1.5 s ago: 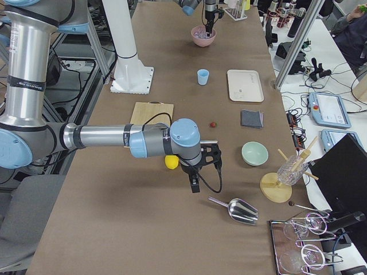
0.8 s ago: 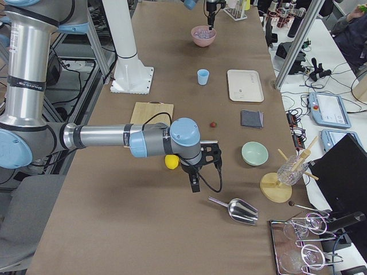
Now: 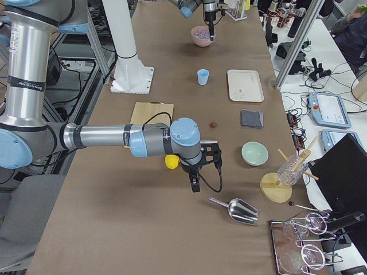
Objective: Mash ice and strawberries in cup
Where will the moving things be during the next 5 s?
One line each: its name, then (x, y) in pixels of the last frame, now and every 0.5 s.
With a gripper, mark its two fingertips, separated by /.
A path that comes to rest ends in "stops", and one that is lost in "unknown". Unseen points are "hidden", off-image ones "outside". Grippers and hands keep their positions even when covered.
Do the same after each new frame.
clear ice cube: (212, 40) (209, 50) (206, 60) (204, 68) hidden hidden hidden hidden hidden hidden hidden
robot's left gripper: (211, 42)/(211, 44) (206, 56)/(207, 58) (204, 67)/(205, 68) (203, 69)/(204, 70) (202, 68)/(205, 70) (201, 65)/(204, 67) (202, 47)/(202, 52) (208, 22)/(205, 28) (208, 2)/(205, 9) outside outside
robot's right gripper: (194, 168)/(197, 188) (194, 168)/(197, 188) (194, 168)/(197, 188) (194, 168)/(197, 188) (194, 168)/(197, 188) (194, 168)/(197, 188) (194, 167)/(197, 188) (197, 161)/(199, 181) (205, 139)/(205, 157) (214, 116)/(213, 131) (217, 108)/(216, 120)

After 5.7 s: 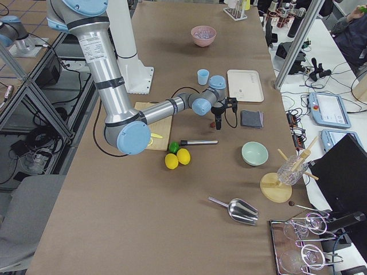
red strawberry: (213, 124) (213, 124) (213, 124) (213, 116) (214, 99) (210, 79) (207, 71) hidden hidden hidden hidden
robot's right gripper: (218, 118)/(218, 129) (215, 119)/(215, 129) (214, 121)/(214, 127) (214, 117)/(214, 121) (214, 96)/(215, 100) (209, 75)/(210, 79) (208, 68)/(209, 72) (206, 67)/(206, 71) (204, 65)/(203, 73) (203, 66)/(202, 76) (211, 84)/(210, 94)

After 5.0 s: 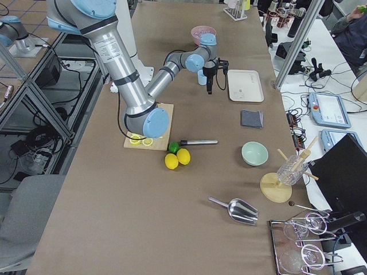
steel muddler with black tip: (199, 143) (199, 143) (199, 143) (199, 143) (199, 143) (199, 143) (199, 143) (199, 143) (203, 134) (208, 122) (213, 110)
robot's right gripper: (211, 84)/(210, 94) (217, 101)/(219, 113) (221, 116)/(223, 128) (221, 128)/(223, 141) (217, 133)/(218, 146) (211, 135)/(212, 147) (208, 138)/(209, 148) (207, 139)/(208, 147) (208, 138)/(209, 141) (215, 122)/(216, 126) (221, 108)/(222, 111)

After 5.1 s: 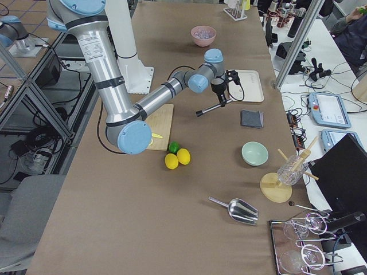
steel muddler with black tip: (214, 107) (212, 94) (210, 83) (208, 72) (205, 61) (204, 57) (204, 59) (205, 61) (206, 59) (205, 52) (205, 50)
robot's right gripper: (222, 103)/(223, 106) (219, 87)/(222, 90) (215, 71)/(218, 73) (211, 60)/(214, 62) (208, 52)/(211, 54) (205, 48)/(209, 49) (206, 45)/(210, 47) (208, 52)/(211, 54) (207, 53)/(210, 54) (207, 42)/(210, 43) (208, 51)/(212, 53)

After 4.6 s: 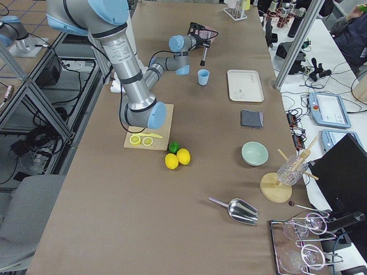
steel muddler with black tip: (205, 51) (205, 49) (205, 48) (205, 47) (199, 55) (194, 68) (196, 90) (198, 110) (200, 124) (201, 130) (202, 136)
robot's right gripper: (207, 42)/(210, 44) (208, 52)/(212, 54) (208, 50)/(211, 51) (209, 36)/(212, 38) (205, 46)/(207, 49) (200, 70)/(201, 74) (204, 94)/(204, 97) (206, 110)/(206, 113) (209, 126)/(210, 130) (210, 135)/(210, 138) (211, 136)/(211, 140)

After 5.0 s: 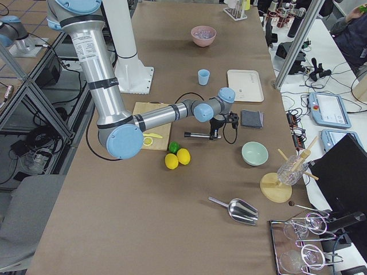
robot's right gripper: (211, 136)/(211, 140) (210, 137)/(210, 141) (210, 137)/(210, 141) (211, 132)/(211, 142) (215, 128)/(216, 140) (222, 137)/(223, 150) (217, 165)/(219, 181) (205, 187)/(207, 206) (201, 179)/(202, 199) (198, 178)/(198, 199) (195, 180)/(194, 200)

